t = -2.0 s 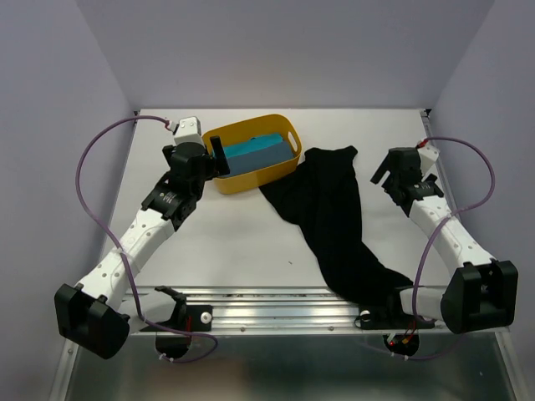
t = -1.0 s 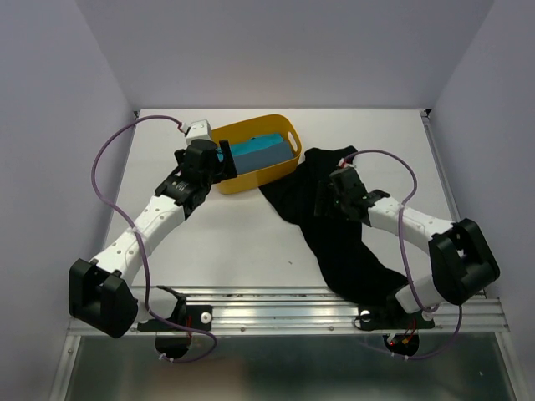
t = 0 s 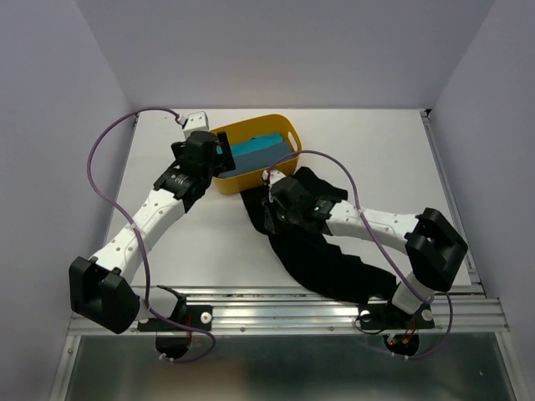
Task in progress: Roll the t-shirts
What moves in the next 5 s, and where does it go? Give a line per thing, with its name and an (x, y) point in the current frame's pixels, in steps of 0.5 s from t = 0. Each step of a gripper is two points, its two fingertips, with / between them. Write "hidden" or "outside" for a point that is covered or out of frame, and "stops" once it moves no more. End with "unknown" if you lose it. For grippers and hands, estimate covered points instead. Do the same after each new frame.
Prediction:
black t-shirt: (314, 236) (314, 238) (314, 239) (309, 231) (299, 213) (301, 201) (314, 211) (320, 216) stops
yellow plastic basket: (251, 154) (251, 154) (251, 154) (251, 154) (251, 154) (251, 154) (251, 154) (253, 149) (256, 140) (259, 131) (261, 123)
robot's left gripper: (198, 162)/(227, 156) (222, 171)/(249, 169) (260, 218)/(285, 218) (276, 232)/(286, 232) (272, 195)/(272, 195) (268, 77)/(268, 77) (292, 201)/(306, 206) (248, 187)/(260, 186) (230, 189)/(239, 187) (238, 160)/(247, 159) (259, 144)/(268, 143)
robot's right gripper: (267, 223)/(270, 221) (318, 189)/(332, 190) (321, 196)/(337, 200) (327, 195)/(329, 195) (330, 170)/(330, 170) (402, 74)/(402, 74) (392, 176)/(414, 190) (358, 191)/(382, 201) (344, 203)/(368, 213) stops

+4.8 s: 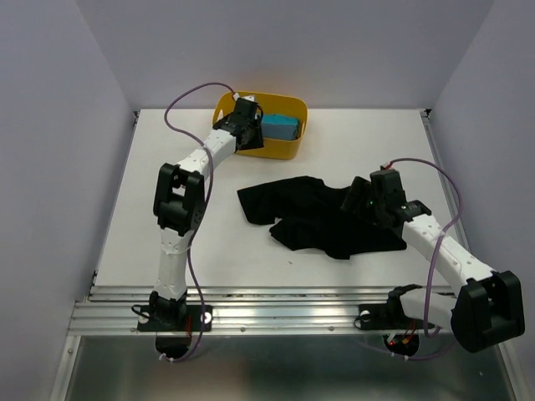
black t-shirt: (320, 216) (320, 216) (320, 216) (321, 216) (321, 216) (320, 216) (317, 216) (316, 217) (320, 217) (310, 161) (302, 153)
yellow plastic basket: (261, 125) (262, 119) (263, 114) stops
robot's left gripper: (252, 146)/(261, 145) (261, 135)/(272, 134) (257, 147)/(269, 147) (232, 178)/(253, 177) (257, 216)/(278, 213) (275, 216)/(275, 216) (269, 201)/(269, 201) (264, 199)/(277, 197) (283, 232)/(286, 232) (256, 142)/(256, 142) (226, 117)/(226, 117)
robot's right gripper: (342, 205)/(366, 216) (343, 205)/(367, 216) (322, 205)/(347, 211) (302, 214)/(312, 215) (300, 200)/(300, 200) (314, 210)/(339, 213) (359, 229)/(378, 246) (359, 236)/(371, 248) (365, 236)/(365, 236) (377, 163)/(377, 163) (405, 124)/(405, 124)

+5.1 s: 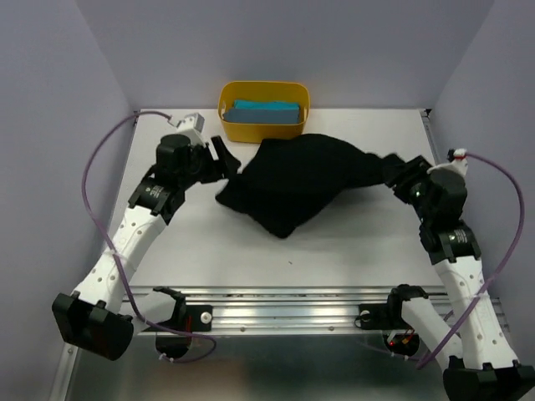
black t-shirt: (301, 178) (299, 206) (299, 206) (297, 194) (286, 183) (288, 184) (292, 182) (293, 175) (275, 177) (272, 189) (272, 192)
robot's left gripper: (218, 164)/(240, 161) (217, 198)/(238, 192) (248, 233)/(249, 232) (226, 188)/(226, 188) (210, 156)/(227, 150) (214, 212)/(231, 206) (217, 232)/(230, 224) (210, 182)/(210, 182) (186, 144)/(193, 141) (185, 185)/(202, 179) (192, 242)/(211, 229)
robot's right gripper: (386, 165)/(397, 174) (375, 202)/(394, 219) (374, 207)/(391, 224) (378, 216)/(383, 224) (362, 226)/(362, 226) (364, 230)/(364, 230) (365, 226)/(365, 226) (368, 207)/(368, 207) (388, 156)/(388, 156) (375, 201)/(391, 215) (361, 206)/(375, 218)

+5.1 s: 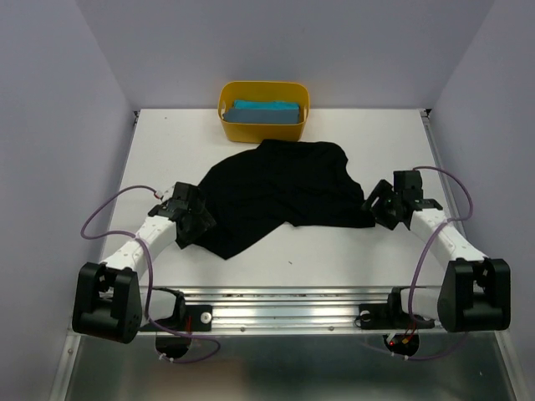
black t-shirt: (272, 192) (272, 189) (270, 175) (273, 172) (277, 186) (277, 186) (278, 186) (280, 185) stops
robot's left gripper: (193, 241)/(211, 227) (201, 232)/(202, 232) (182, 132)/(182, 132) (169, 190)/(195, 180) (174, 205)/(193, 197) (178, 240)/(196, 224) (191, 229)/(191, 229) (185, 200)/(185, 200) stops
robot's right gripper: (360, 208)/(375, 219) (364, 215)/(365, 215) (376, 142)/(376, 142) (377, 185)/(391, 196) (378, 198)/(395, 212) (374, 195)/(392, 210) (371, 199)/(390, 214) (363, 215)/(379, 229) (362, 214)/(370, 221) (363, 206)/(363, 206) (364, 220)/(372, 227)

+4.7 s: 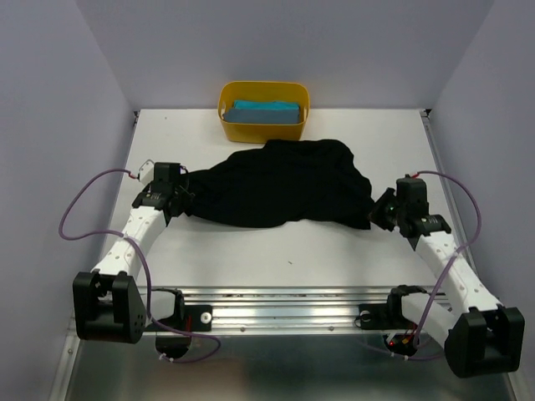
black t-shirt: (282, 184) (283, 185) (283, 186) (283, 186) (283, 185) (285, 189) (285, 190) (285, 190) (284, 186) (281, 166) (278, 150)
robot's left gripper: (186, 202)/(186, 202) (186, 202)/(186, 202) (186, 202)/(186, 202) (186, 202)/(186, 202) (186, 201)/(186, 201) (186, 201)/(186, 201) (186, 203)/(186, 203) (187, 203)/(187, 203) (188, 203)/(188, 203) (186, 143)/(186, 143) (166, 86)/(166, 86)
robot's right gripper: (364, 213)/(366, 215) (357, 210)/(366, 216) (341, 205)/(349, 208) (342, 200)/(342, 200) (328, 211)/(328, 211) (324, 252)/(338, 254) (337, 233)/(354, 246) (335, 230)/(346, 239) (343, 230)/(343, 230) (381, 151)/(381, 151) (416, 93)/(416, 93)

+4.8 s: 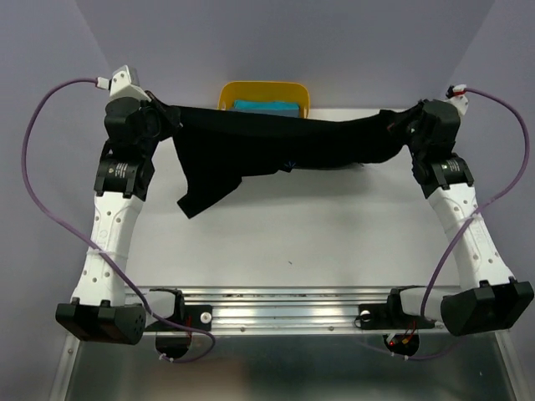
black t-shirt: (276, 149) (280, 152) (284, 155) (289, 176) (295, 197) (300, 191) (309, 157) (278, 153) (262, 191) (294, 227) (297, 209)
robot's left gripper: (177, 109)/(177, 109) (140, 67)/(140, 67) (58, 61)/(58, 61) (73, 56)/(73, 56) (186, 107)/(186, 107) (196, 108)/(196, 108) (143, 46)/(143, 46) (21, 54)/(21, 54) (55, 52)/(55, 52) (191, 121)/(191, 121) (204, 135)/(204, 135)
robot's right gripper: (395, 114)/(395, 114) (465, 66)/(465, 66) (532, 66)/(532, 66) outside (412, 134)/(412, 134) (401, 141)/(401, 141) (479, 78)/(479, 78) outside outside (415, 136)/(415, 136) (394, 158)/(394, 158)

